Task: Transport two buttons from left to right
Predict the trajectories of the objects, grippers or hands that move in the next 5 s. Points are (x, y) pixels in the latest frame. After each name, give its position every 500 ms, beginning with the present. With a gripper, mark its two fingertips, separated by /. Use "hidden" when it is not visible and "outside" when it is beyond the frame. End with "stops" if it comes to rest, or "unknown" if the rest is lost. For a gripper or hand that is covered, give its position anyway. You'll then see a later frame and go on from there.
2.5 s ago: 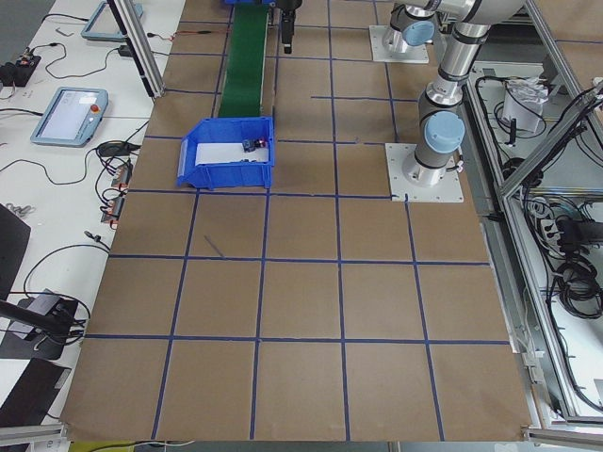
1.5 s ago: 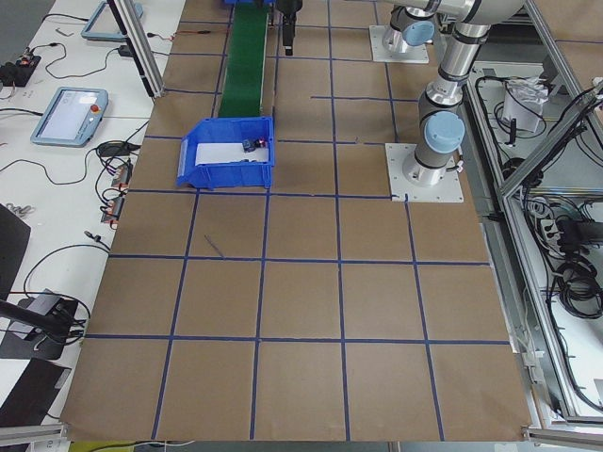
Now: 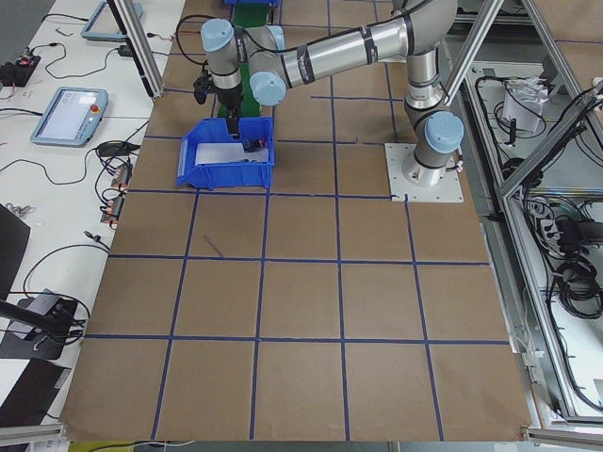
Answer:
yellow push button: (250, 163) (250, 163) (250, 163) (250, 163) (250, 163) (248, 150) (246, 135) (244, 122) (246, 116) (247, 110) (246, 106)
robot's left gripper: (237, 138)/(239, 119) (239, 158)/(241, 138) (245, 168)/(248, 149) (248, 171)/(251, 155) (250, 175)/(253, 159) (250, 174)/(253, 162) (244, 163)/(246, 155) (243, 122)/(244, 114) (240, 103)/(240, 95) (249, 111)/(246, 104) (245, 114)/(244, 107)

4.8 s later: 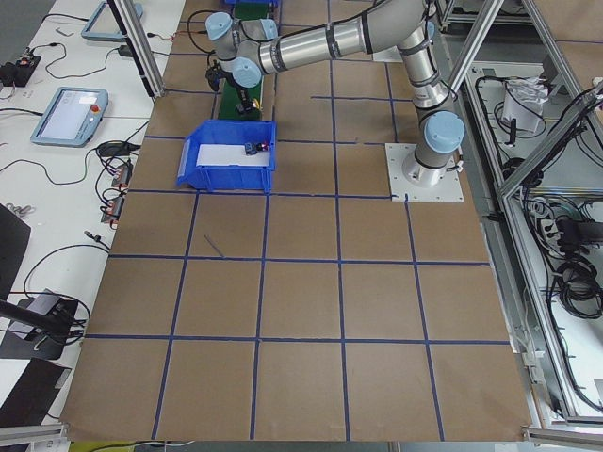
robot's left gripper: (250, 113)/(248, 106) (242, 114)/(242, 106) (238, 109)/(239, 97) (232, 121)/(232, 104) (242, 152)/(241, 133) (250, 156)/(248, 137) (252, 158)/(251, 140) (251, 159)/(249, 141) (249, 158)/(247, 139) (250, 162)/(249, 144) (247, 168)/(248, 151)

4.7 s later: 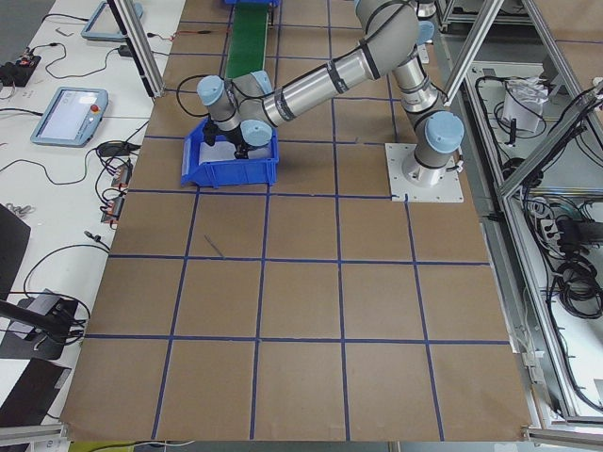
red push button: hidden (258, 147) (258, 145) (258, 143) hidden hidden hidden hidden hidden hidden (239, 84)
robot's left gripper: (250, 165)/(249, 148) (245, 168)/(246, 150) (241, 160)/(241, 140) (247, 157)/(245, 137) (247, 152)/(244, 131) (252, 153)/(248, 132) (253, 151)/(250, 134) (250, 148)/(249, 138) (244, 146)/(243, 137) (230, 120)/(229, 110) (231, 89)/(231, 80)

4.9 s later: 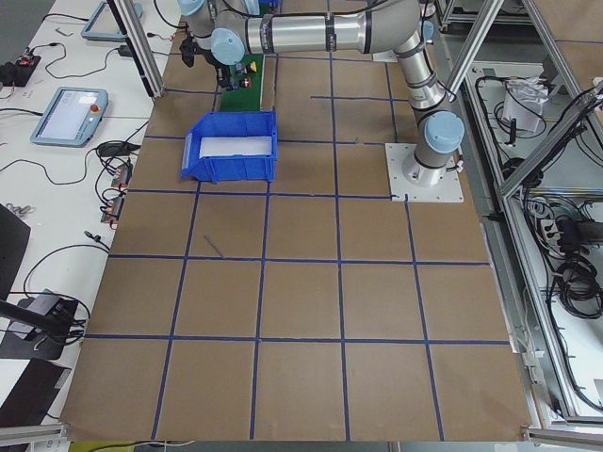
yellow push button: (246, 68) hidden hidden hidden hidden (247, 57) (247, 56) (248, 53) (248, 52) stops
red push button: (239, 83) (239, 89) (239, 96) (240, 99) (240, 98) (240, 98) (240, 96) (240, 94) (240, 92) stops
robot's left gripper: (230, 91)/(230, 81) (234, 91)/(234, 83) (232, 101)/(233, 93) (231, 105)/(232, 97) (229, 101)/(231, 85) (252, 69)/(253, 51) (297, 72)/(296, 53) (293, 83)/(293, 64) (293, 73)/(295, 54) (295, 63)/(297, 43) (294, 65)/(296, 46)

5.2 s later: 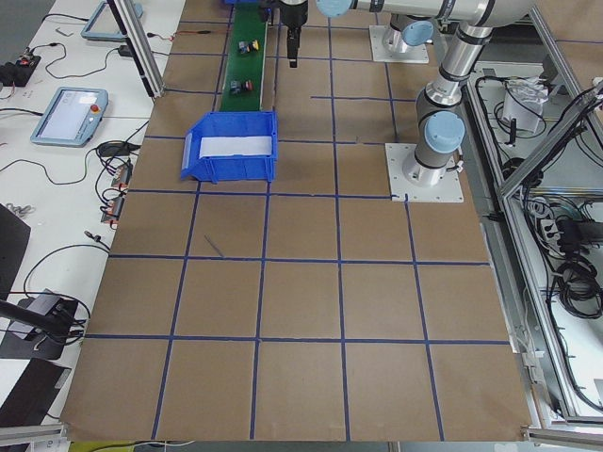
yellow push button: (249, 46) (249, 44) (249, 42) (249, 40) (249, 39) (250, 37) (250, 35) (250, 33) (250, 31) stops
red push button: (241, 87) (242, 84) (242, 82) (242, 80) (243, 78) (243, 75) (243, 73) (243, 71) (243, 69) stops
robot's left gripper: (294, 67)/(296, 49) (295, 71)/(297, 53) (296, 73)/(298, 55) (297, 75)/(298, 57) (298, 77)/(299, 59) stops
robot's right gripper: outside outside outside outside (248, 11)/outside (246, 18)/(246, 6) (244, 23)/(245, 11) (244, 24)/(245, 12) (244, 24)/(245, 12) (244, 26)/(245, 14) (243, 30)/(243, 18)

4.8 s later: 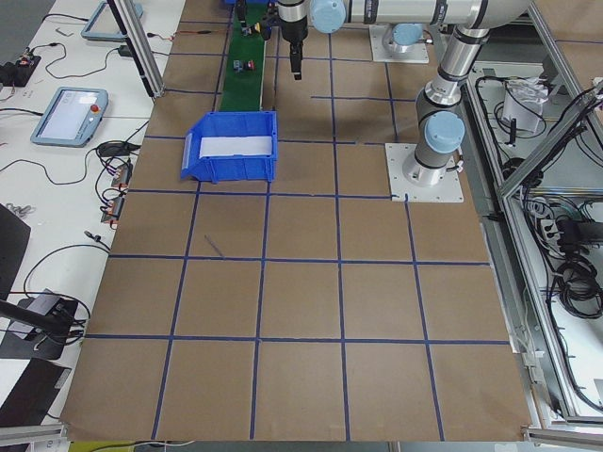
red push button: (244, 65) (244, 63) (244, 61) (244, 59) (244, 57) (245, 55) (245, 53) (245, 51) (245, 49) stops
robot's right gripper: (243, 28)/(244, 16) (243, 32)/(243, 21) (246, 30)/(245, 25) (243, 7)/(243, 1) outside outside outside outside outside outside (233, 29)/(236, 16)

